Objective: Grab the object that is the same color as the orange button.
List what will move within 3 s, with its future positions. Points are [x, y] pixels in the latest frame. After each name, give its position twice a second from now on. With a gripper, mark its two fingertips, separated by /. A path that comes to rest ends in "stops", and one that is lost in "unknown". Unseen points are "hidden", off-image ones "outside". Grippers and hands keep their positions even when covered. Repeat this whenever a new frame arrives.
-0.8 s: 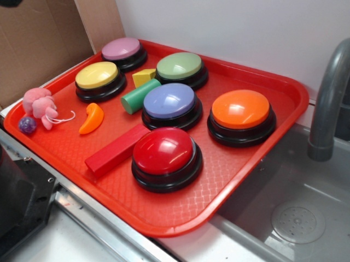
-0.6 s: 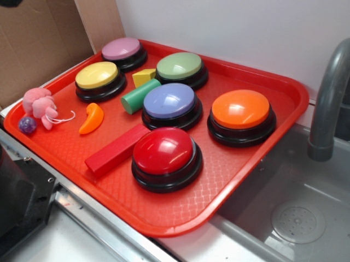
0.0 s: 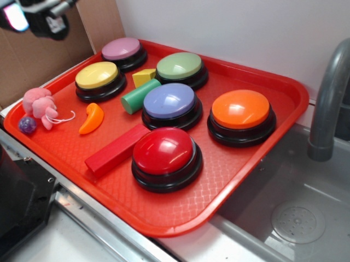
orange curved toy slice: [93, 118] [93, 118] [93, 118] [92, 118] [92, 118] [91, 110] [87, 95]
robot's right gripper: [24, 27]/[56, 32] [54, 72]/[92, 76] [61, 112]/[97, 113] [77, 123]/[111, 124] [91, 121]/[111, 123] [87, 121]/[106, 123] [84, 100]/[102, 104]

